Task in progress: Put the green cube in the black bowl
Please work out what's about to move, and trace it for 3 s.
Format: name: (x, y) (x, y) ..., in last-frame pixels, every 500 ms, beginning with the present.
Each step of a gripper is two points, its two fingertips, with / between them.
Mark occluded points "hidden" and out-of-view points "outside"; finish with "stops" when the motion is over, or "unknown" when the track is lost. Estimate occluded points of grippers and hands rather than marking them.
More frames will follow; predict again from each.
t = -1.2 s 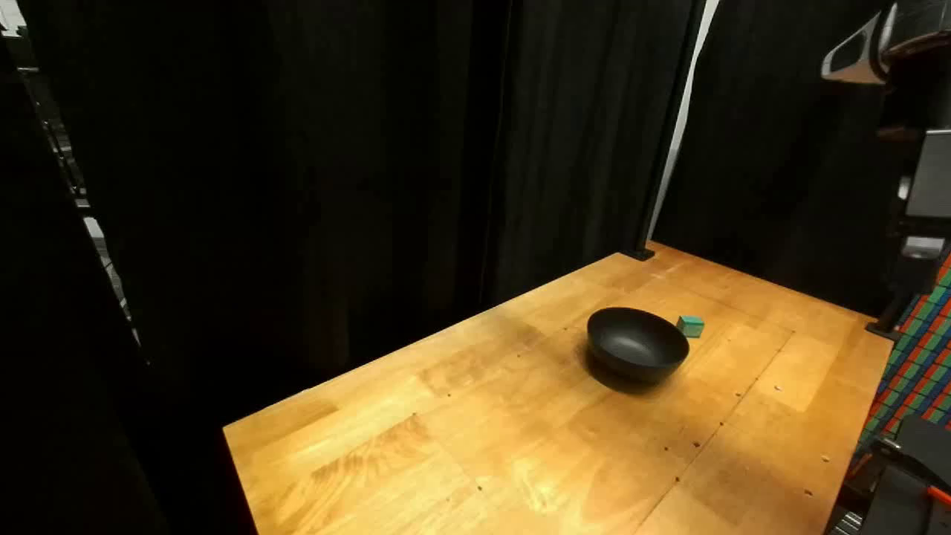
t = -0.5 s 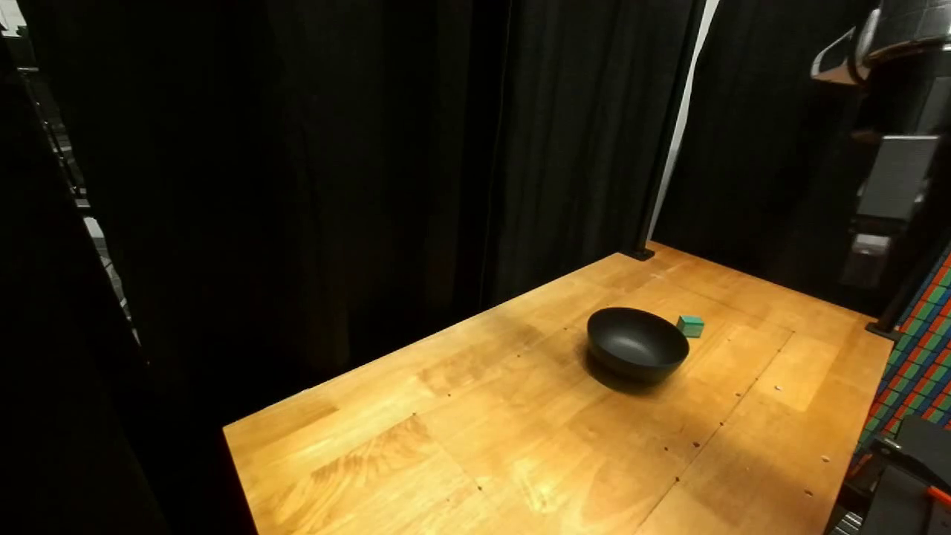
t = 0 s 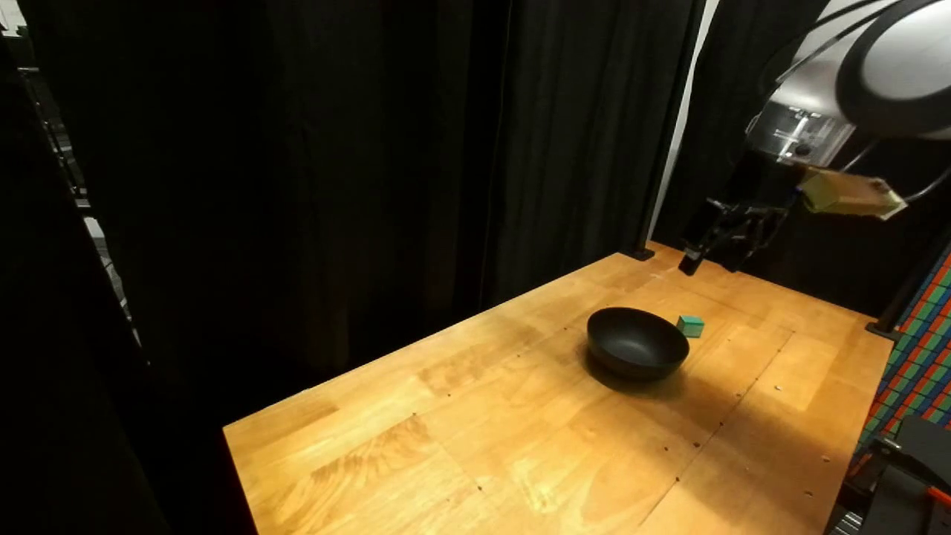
green cube: (689, 325) (689, 325) (689, 325) (690, 325) (693, 320) (695, 293) (676, 285)
gripper: (726, 270)/(686, 274) (724, 287)/(680, 289) (720, 308)/(675, 308) (715, 321)/(671, 320) (704, 333)/(681, 331) (705, 297)/(682, 292) (685, 297)/(659, 289)

